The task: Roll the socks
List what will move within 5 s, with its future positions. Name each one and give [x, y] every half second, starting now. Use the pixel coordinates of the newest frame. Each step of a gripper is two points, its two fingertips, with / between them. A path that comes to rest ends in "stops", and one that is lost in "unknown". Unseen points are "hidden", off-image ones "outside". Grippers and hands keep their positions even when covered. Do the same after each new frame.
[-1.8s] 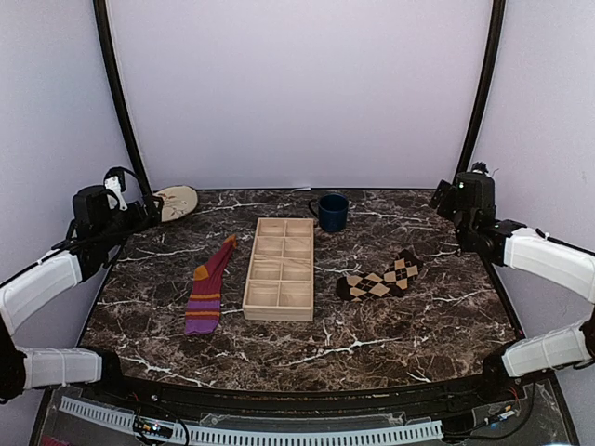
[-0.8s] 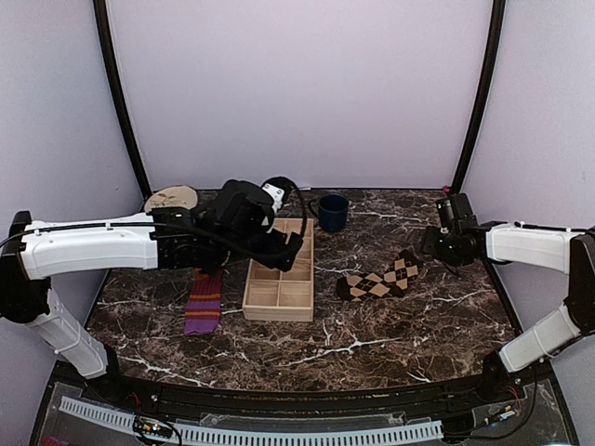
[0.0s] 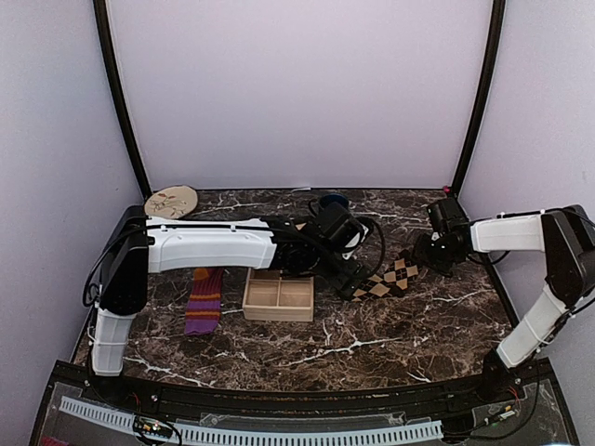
robot's left gripper: [334, 256]/[363, 279] [323, 264]/[353, 281] [320, 266]/[350, 281] [318, 270]/[347, 285] [316, 279]/[337, 291] [315, 290]/[325, 296] [314, 291]/[324, 296] [313, 290]/[324, 296] [317, 288]/[331, 296] [328, 280]/[347, 289] [312, 277]/[334, 284]
robot's right gripper: [413, 255]/[431, 264] [412, 253]/[429, 262] [410, 255]/[424, 262] [417, 260]/[417, 260] [422, 254]/[422, 255] [414, 257]/[428, 263] [408, 263]/[420, 269] [415, 267]/[415, 267] [429, 251]/[429, 251] [430, 253]/[430, 253] [401, 248]/[401, 248]

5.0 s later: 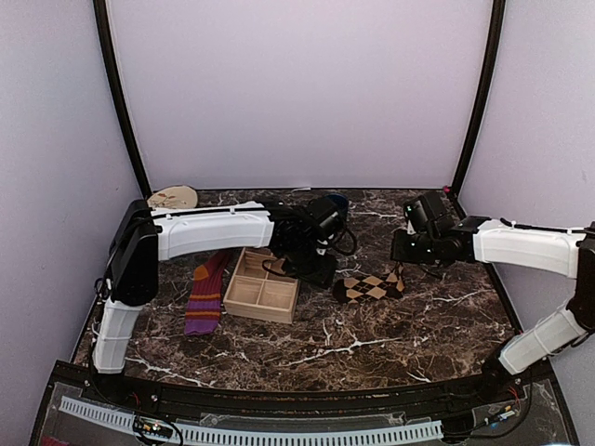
brown argyle sock: [373, 285] [367, 287] [361, 290] hidden hidden hidden [354, 293] stops
robot's left gripper: [308, 276]/[330, 283] [288, 269]/[311, 272] [289, 268]/[312, 271] [295, 263]/[318, 265] [303, 268]/[325, 270] [317, 261]/[337, 263] [337, 273]/[353, 277] [342, 286]/[352, 290] [337, 291]/[345, 295] [332, 295]/[341, 299] [330, 298]/[338, 302]
robot's right gripper: [396, 249]/[396, 249] [359, 265]/[359, 265] [346, 281]/[346, 281] [338, 296]/[338, 296] [323, 305]/[337, 304] [324, 291]/[344, 290] [369, 300]/[389, 301] [377, 301]/[395, 303] [376, 298]/[394, 300] [374, 300]/[390, 301] [385, 298]/[386, 298]

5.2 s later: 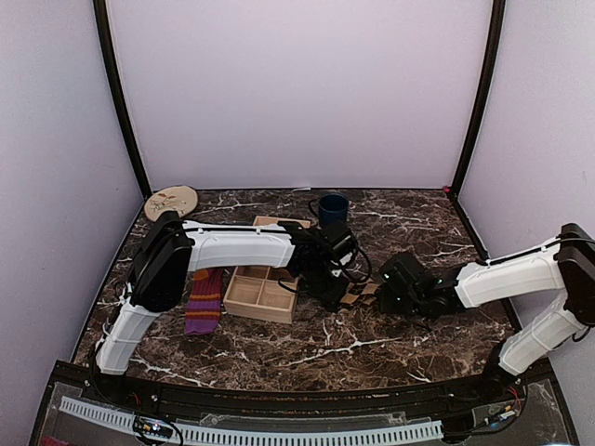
robot's left gripper: [330, 298]/[338, 302] [330, 299]/[337, 302] [329, 300]/[335, 303] [330, 300]/[336, 303] [330, 301]/[335, 303] [330, 301]/[334, 304] [328, 302]/[333, 304] [328, 302]/[333, 304] [329, 302]/[333, 304] [328, 301]/[332, 303] [322, 300]/[324, 302]
robot's right gripper: [388, 296]/[388, 296] [392, 295]/[392, 295] [390, 303]/[402, 305] [387, 278]/[395, 281] [370, 289]/[370, 290] [366, 289]/[366, 290] [379, 285]/[380, 286] [386, 286]/[394, 294] [380, 290]/[388, 298] [376, 298]/[385, 306] [387, 295]/[398, 302]

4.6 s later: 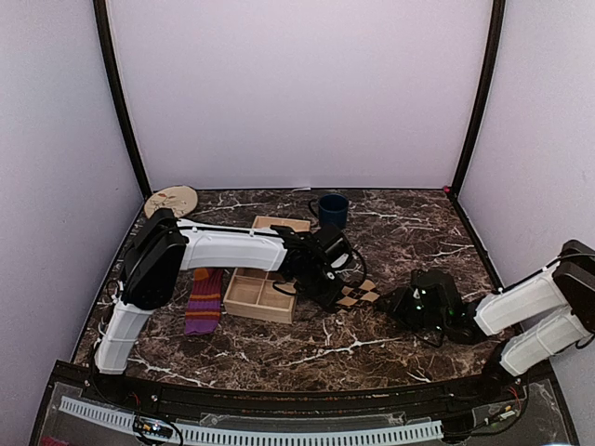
brown argyle sock: [355, 295] [353, 298] [354, 299] [354, 300] stops
robot's left gripper: [327, 300]/[330, 302] [322, 301]/[324, 302] [327, 301]/[328, 303] [333, 295]/[336, 298] [321, 282]/[330, 287] [310, 303]/[321, 308] [319, 319]/[329, 324] [317, 307]/[329, 313] [317, 297]/[329, 302] [331, 292]/[342, 296] [313, 289]/[330, 296]
robot's right gripper: [379, 300]/[387, 308] [387, 285]/[398, 292] [377, 285]/[389, 289] [362, 290]/[373, 292] [362, 293]/[372, 295] [372, 294]/[379, 297] [366, 301]/[373, 306] [362, 310]/[370, 315] [358, 315]/[367, 320] [345, 315]/[355, 320] [346, 301]/[364, 303]

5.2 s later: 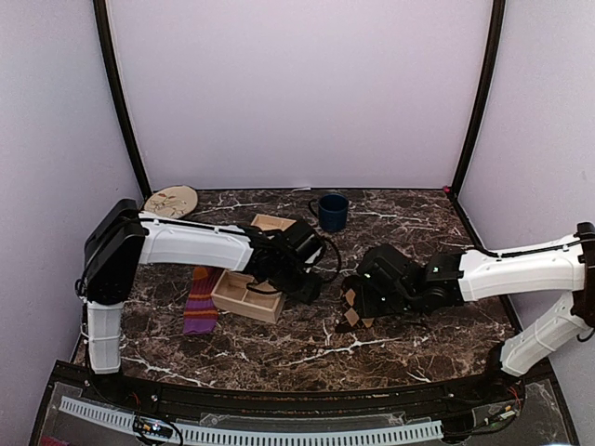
brown argyle sock: [356, 305] [356, 305] [355, 303] [354, 303] [353, 303] hidden [337, 309] [336, 311] stops
robot's left gripper: [299, 286]/[318, 295] [296, 286]/[314, 297] [283, 285]/[302, 295] [276, 283]/[294, 291] [278, 278]/[296, 288] [278, 277]/[297, 288] [285, 290]/[300, 303] [301, 305]/[313, 322] [313, 304]/[324, 320] [317, 312]/[322, 321] [312, 313]/[314, 316]
robot's right gripper: [355, 302]/[376, 299] [358, 327]/[376, 314] [350, 342]/[364, 324] [349, 340]/[359, 323] [358, 327]/[361, 319] [351, 326]/[351, 326] [327, 323]/[327, 323] [327, 322]/[327, 322] [324, 326]/[324, 326] stops

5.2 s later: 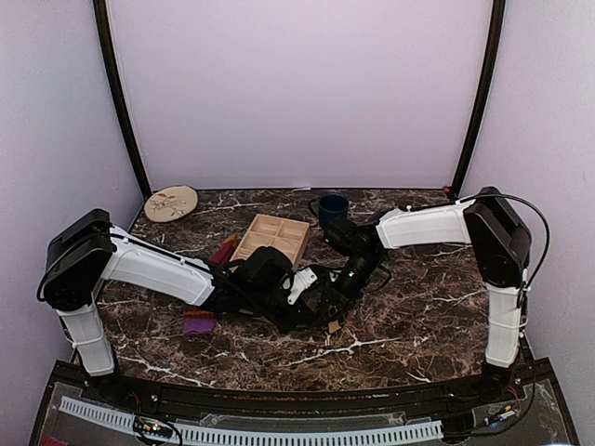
brown argyle sock: [333, 312] [332, 312] [330, 311] [329, 310] [328, 310] [327, 308] [327, 308] [325, 309] [324, 310] [323, 315] [323, 319]
robot's left gripper: [312, 315]/[312, 316] [311, 315]/[312, 316] [310, 314]/[311, 315] [309, 318]/[310, 318] [309, 319]/[310, 319] [307, 317]/[308, 317] [306, 318]/[307, 318] [307, 318]/[307, 318] [305, 317]/[310, 317] [300, 310]/[311, 310] [291, 299]/[303, 298]
robot's right gripper: [321, 324]/[321, 324] [324, 325]/[333, 320] [337, 320]/[348, 314] [340, 324]/[350, 316] [336, 333]/[348, 322] [326, 338]/[336, 325] [324, 344]/[331, 331] [326, 332]/[328, 328] [326, 331]/[326, 331] [328, 333]/[328, 333] [332, 338]/[332, 338]

